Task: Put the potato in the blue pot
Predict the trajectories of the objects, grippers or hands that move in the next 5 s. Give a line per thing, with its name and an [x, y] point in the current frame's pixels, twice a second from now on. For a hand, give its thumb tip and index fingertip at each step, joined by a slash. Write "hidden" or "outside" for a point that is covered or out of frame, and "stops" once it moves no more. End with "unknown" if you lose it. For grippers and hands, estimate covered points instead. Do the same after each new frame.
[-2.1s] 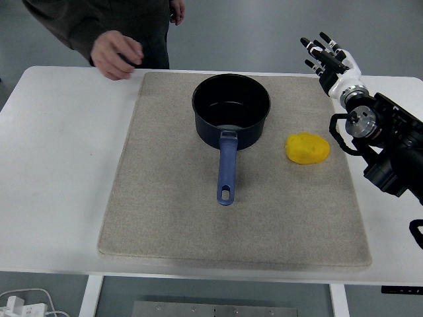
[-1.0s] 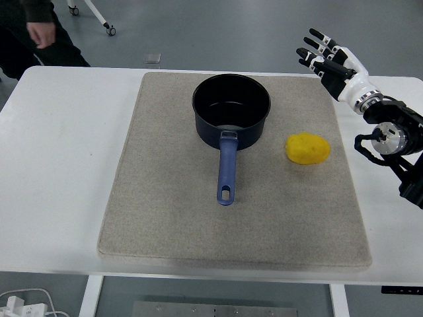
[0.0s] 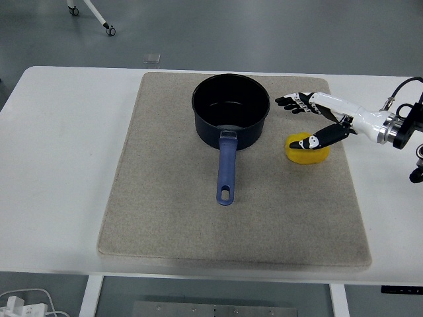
yellow potato: [307, 148] [307, 148] [307, 148] [307, 148] [307, 148] [307, 148] [308, 149] [313, 153] [312, 148] [302, 125] [261, 90]
black and white robot hand: [290, 145]/[276, 100] [295, 154]/[279, 110] [300, 158]/[285, 115] [301, 161]/[286, 119] [304, 163]/[289, 121] [303, 164]/[289, 125] [303, 163]/[289, 133] [303, 166]/[291, 140] [300, 162]/[288, 137] [289, 139]/[278, 113] [249, 105]/[236, 77]

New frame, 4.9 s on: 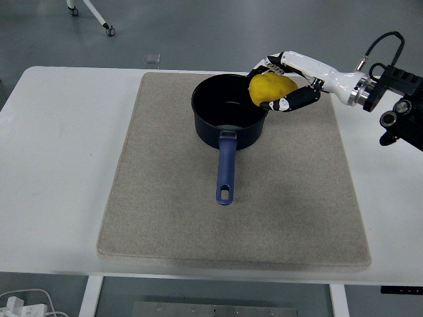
yellow potato: [273, 90] [227, 89] [219, 88] [231, 92] [235, 98] [239, 100] [225, 114] [237, 112] stops
black and white robot hand: [260, 105]/[247, 77] [215, 105]/[202, 78] [207, 102]/[195, 76] [218, 105]/[211, 76] [223, 112]/[219, 80] [226, 112]/[223, 81] [226, 102]/[222, 64] [228, 80]/[237, 39] [250, 50]/[266, 33] [293, 30]/[310, 27] [299, 29]/[316, 25]

